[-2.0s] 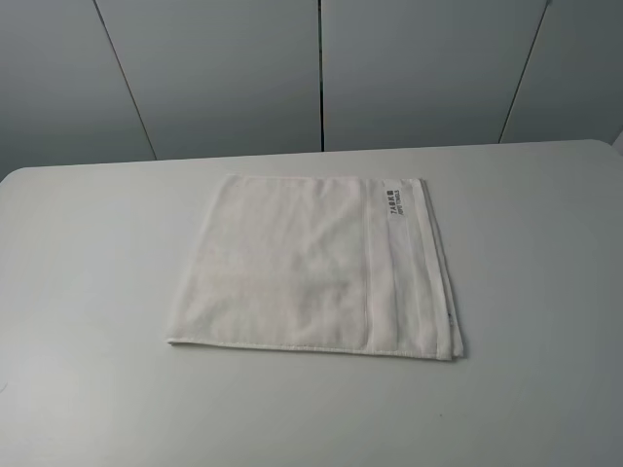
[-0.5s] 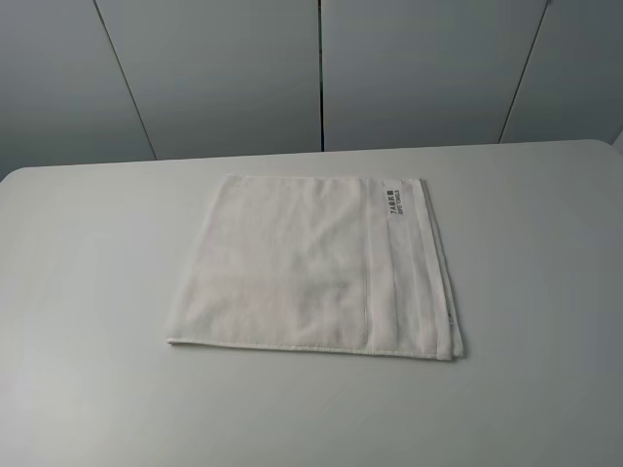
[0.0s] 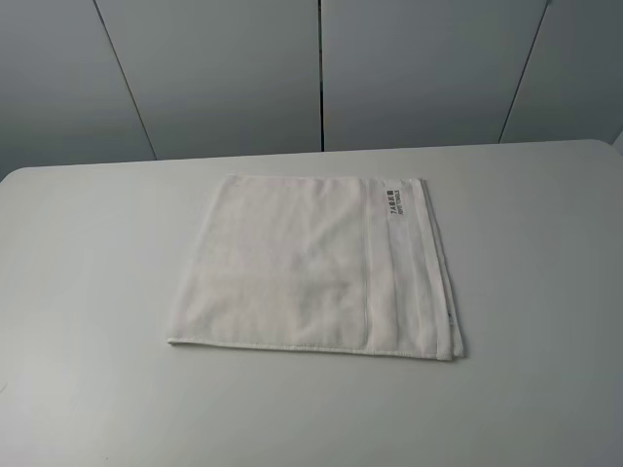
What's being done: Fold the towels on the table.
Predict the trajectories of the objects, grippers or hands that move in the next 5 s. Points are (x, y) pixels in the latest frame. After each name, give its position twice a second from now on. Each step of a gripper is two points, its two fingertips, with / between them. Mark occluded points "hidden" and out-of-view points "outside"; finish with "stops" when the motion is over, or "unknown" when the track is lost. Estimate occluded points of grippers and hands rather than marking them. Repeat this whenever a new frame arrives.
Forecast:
left gripper: outside outside outside outside outside (137, 303)/(125, 236) (170, 345)/(172, 274) (179, 370)/(190, 301) (184, 371)/(196, 307) stops
right gripper: outside outside outside outside outside (503, 260)/(499, 250) (489, 262)/(485, 253) (475, 276)/(471, 266) (472, 327)/(476, 261) (449, 344)/(444, 259) (450, 389)/(435, 309)

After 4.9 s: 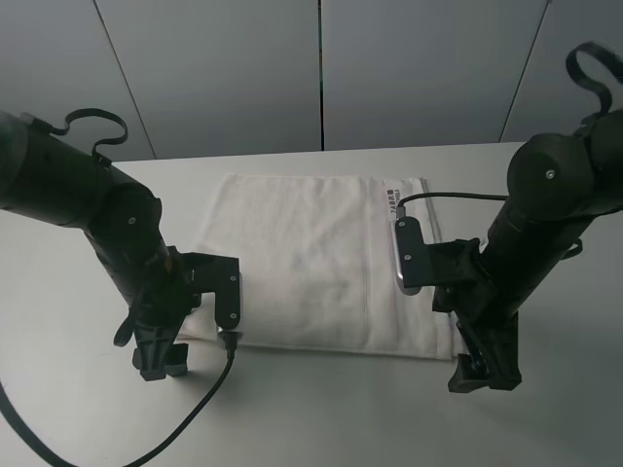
white towel: (317, 265) (317, 265) (317, 266) (318, 268) (318, 269) (321, 266) (325, 262) (330, 249) (332, 240) stops
left gripper: (186, 370)/(197, 307) (186, 370)/(197, 307) (186, 370)/(197, 307) (188, 357)/(195, 316) (190, 340)/(193, 326) (193, 310)/(194, 303) (196, 277)/(196, 270) (204, 238)/(204, 232) (206, 208)/(206, 202) (214, 200)/(214, 194) (220, 200)/(220, 195)
right gripper: (451, 388)/(435, 308) (449, 390)/(433, 314) (441, 359)/(432, 322) (435, 351)/(430, 331) (429, 350)/(427, 340) (428, 335)/(428, 326) (430, 314)/(431, 305) (430, 254)/(432, 246) (436, 223)/(438, 217) (430, 216)/(432, 211) (425, 211)/(428, 206)

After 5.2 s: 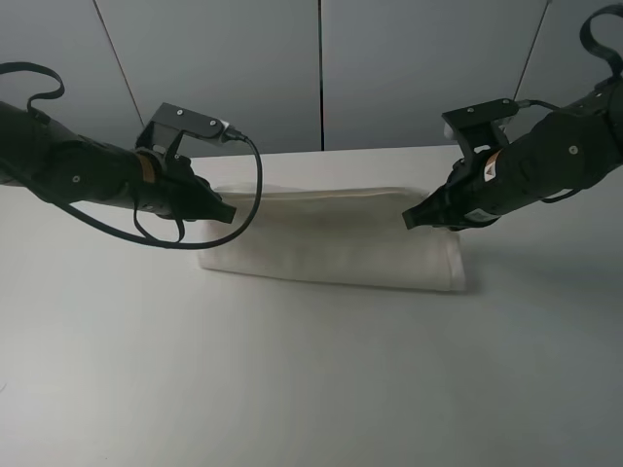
left gripper: (219, 200)/(219, 196) (216, 190)/(196, 184) (213, 179)/(173, 172) (205, 189)/(150, 186) (215, 227)/(165, 222) (218, 235)/(171, 229) (219, 236)/(172, 232) (219, 236)/(173, 231) (219, 237)/(174, 230) (220, 238)/(178, 233) (220, 238)/(178, 233)
right gripper: (426, 208)/(430, 204) (421, 212)/(451, 206) (416, 216)/(472, 207) (408, 224)/(478, 218) (404, 248)/(474, 245) (405, 236)/(474, 245) (412, 239)/(478, 247) (413, 242)/(477, 246) (414, 242)/(478, 246) (412, 240)/(476, 245) (412, 240)/(471, 245)

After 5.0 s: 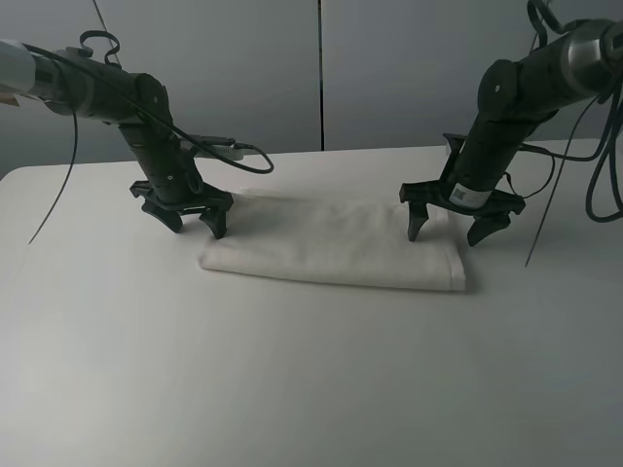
white towel: (333, 241) (332, 241) (332, 241) (335, 230) (317, 226) (293, 229) (282, 230) (277, 229) stops
left gripper: (220, 238)/(178, 233) (220, 238)/(178, 233) (220, 238)/(178, 233) (220, 238)/(178, 233) (220, 238)/(178, 233) (220, 238)/(178, 233) (220, 238)/(178, 233) (219, 239)/(177, 233) (221, 229)/(178, 223) (230, 190)/(186, 185) (230, 174)/(186, 169)
right gripper: (412, 240)/(471, 245) (417, 243)/(454, 243) (422, 246)/(439, 241) (419, 213)/(438, 208) (370, 187)/(391, 184) (314, 185)/(335, 184) (279, 186)/(300, 187) (259, 185)/(279, 187) (255, 179)/(275, 182) (249, 171)/(275, 183) (235, 148)/(278, 189)

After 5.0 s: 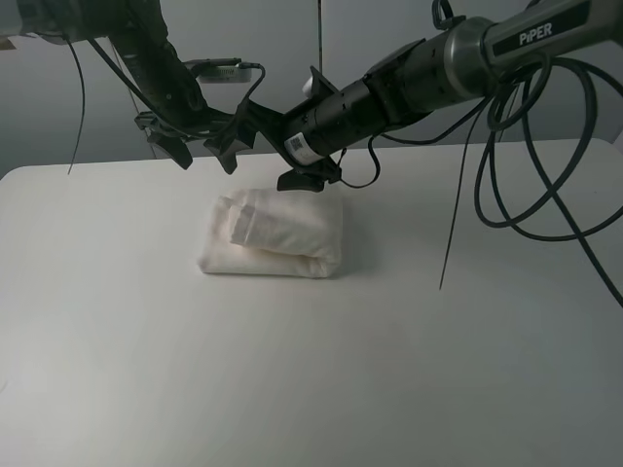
left gripper: (230, 174)/(186, 169) (213, 134)/(166, 125) (190, 81)/(138, 67) (51, 95)/(0, 78) outside outside outside outside outside outside outside
right gripper: (235, 148)/(278, 189) (249, 146)/(309, 157) (281, 122)/(347, 109) (476, 95)/(540, 85) outside outside outside outside outside outside outside

